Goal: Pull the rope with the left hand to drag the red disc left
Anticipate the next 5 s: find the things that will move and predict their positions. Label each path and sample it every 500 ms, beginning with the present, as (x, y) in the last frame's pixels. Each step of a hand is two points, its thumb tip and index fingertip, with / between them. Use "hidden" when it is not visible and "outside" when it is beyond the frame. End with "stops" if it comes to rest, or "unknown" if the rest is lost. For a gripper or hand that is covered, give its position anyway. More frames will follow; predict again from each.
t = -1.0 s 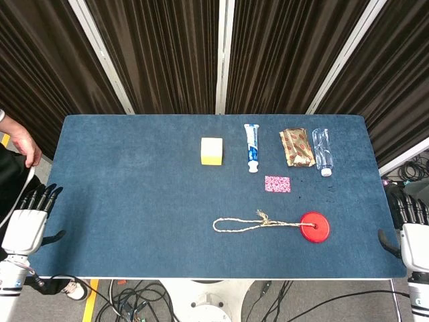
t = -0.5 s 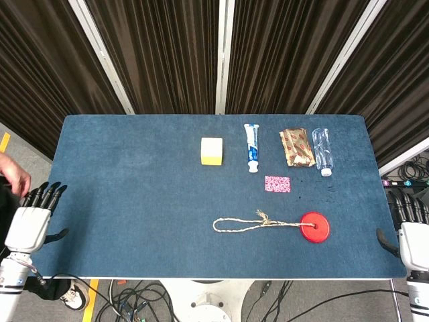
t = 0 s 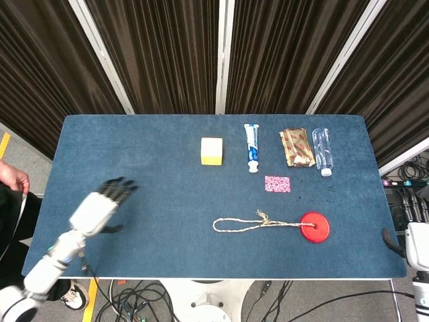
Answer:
red disc: (314, 227) (314, 227) (314, 227) (314, 227) (314, 227) (305, 227) (280, 226) (260, 221) (176, 201) (127, 193) (101, 190)
knotted beige rope: (259, 223) (259, 223) (259, 223) (259, 223) (259, 224) (253, 225) (232, 226) (210, 211) (129, 184) (79, 175) (68, 177)
left robot hand: (123, 227)/(137, 187) (184, 240)/(214, 210) (200, 249)/(232, 225) (200, 251)/(231, 228) (197, 246)/(226, 227) (195, 242)/(217, 226) (188, 233)/(202, 222) (163, 211)/(175, 199) (89, 172)/(92, 163) (36, 161)/(38, 151) (50, 166)/(50, 157)
right robot hand: (383, 229)/(398, 191) (401, 233)/(416, 193) outside outside outside outside outside outside (404, 228)/(423, 193) (401, 228)/(419, 193) (397, 227)/(413, 192)
human hand: (15, 189)/(25, 193) (26, 165)/(36, 167) (31, 167)/(38, 164) (24, 199)/(31, 197) (25, 193)/(31, 188) (31, 165)/(37, 163) (28, 175)/(36, 173) (23, 194)/(29, 191) (32, 172)/(37, 170) (27, 173)/(33, 172) outside

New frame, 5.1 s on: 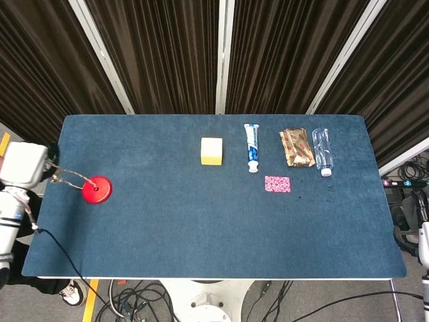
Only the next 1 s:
knotted beige rope: (67, 178) (80, 197) (89, 203)
left robot hand: (54, 167)/(55, 159) (90, 201)/(101, 172) (76, 205)/(84, 161)

